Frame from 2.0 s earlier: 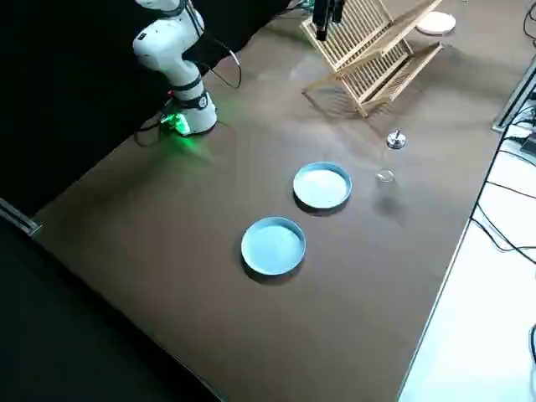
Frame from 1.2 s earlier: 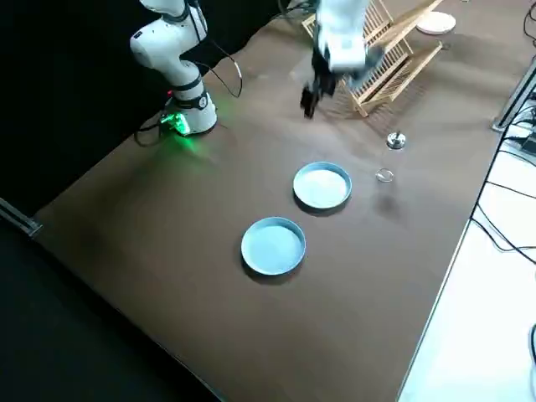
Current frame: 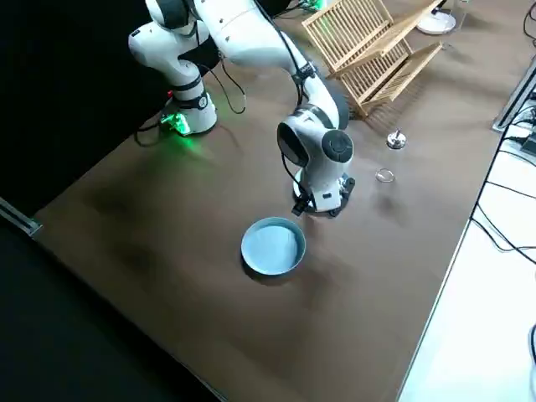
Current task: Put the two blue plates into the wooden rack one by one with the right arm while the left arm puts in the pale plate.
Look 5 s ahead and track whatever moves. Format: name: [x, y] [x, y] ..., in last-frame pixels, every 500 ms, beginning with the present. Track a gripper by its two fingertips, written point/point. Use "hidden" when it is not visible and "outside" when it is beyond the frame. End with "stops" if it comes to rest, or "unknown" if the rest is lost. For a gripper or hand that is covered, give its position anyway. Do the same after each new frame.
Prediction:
light blue plate: [322, 185] [321, 186] [317, 179] [312, 168] [305, 124] [297, 67] [309, 50] [320, 33] [330, 18] hidden hidden
pale pink plate: [435, 23] [434, 21] hidden hidden hidden hidden hidden hidden [374, 14] stops
left gripper: [319, 203]/[312, 192] [317, 203]/[313, 197] [315, 197]/[312, 193] [312, 187]/[310, 183] [306, 143]/[305, 139] [298, 85]/[300, 81] [308, 67]/[310, 63] [318, 49]/[321, 45] [327, 34]/[331, 30] [329, 41]/[335, 36] [331, 48]/[339, 41]

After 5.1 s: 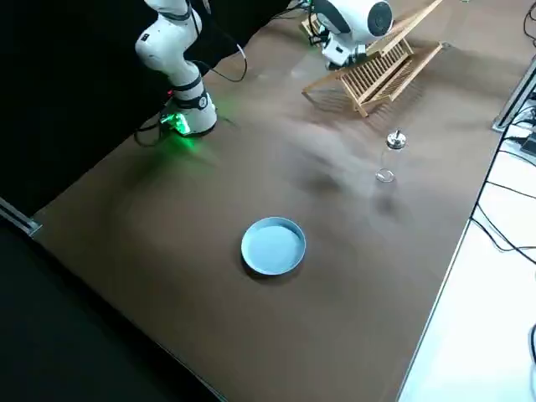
blue plate: [273, 245] [273, 245] [273, 245] [273, 245] [273, 245] [273, 245] [269, 213] [265, 173] [271, 106] [279, 52] [285, 29]
left gripper: [332, 50]/[340, 43] [312, 96]/[316, 85] [291, 150]/[296, 139] [270, 204]/[278, 193] [249, 259]/[259, 248] [251, 259]/[255, 255] [255, 231]/[257, 227] [259, 194]/[261, 189] [270, 129]/[273, 125] [280, 75]/[283, 71] [286, 47]/[290, 44]

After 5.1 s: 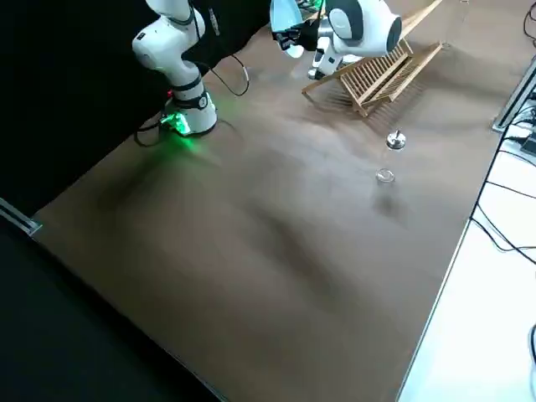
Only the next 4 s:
blue plate: [287, 23] [314, 21] [329, 26] [338, 33] [343, 37] stops
left gripper: [287, 39]/[291, 37] [312, 37]/[316, 34] [325, 39]/[329, 35] [333, 43]/[337, 39] [336, 48]/[342, 44] [335, 54]/[343, 49] [333, 64]/[340, 58] [327, 77]/[331, 70] [328, 32]/[327, 27]

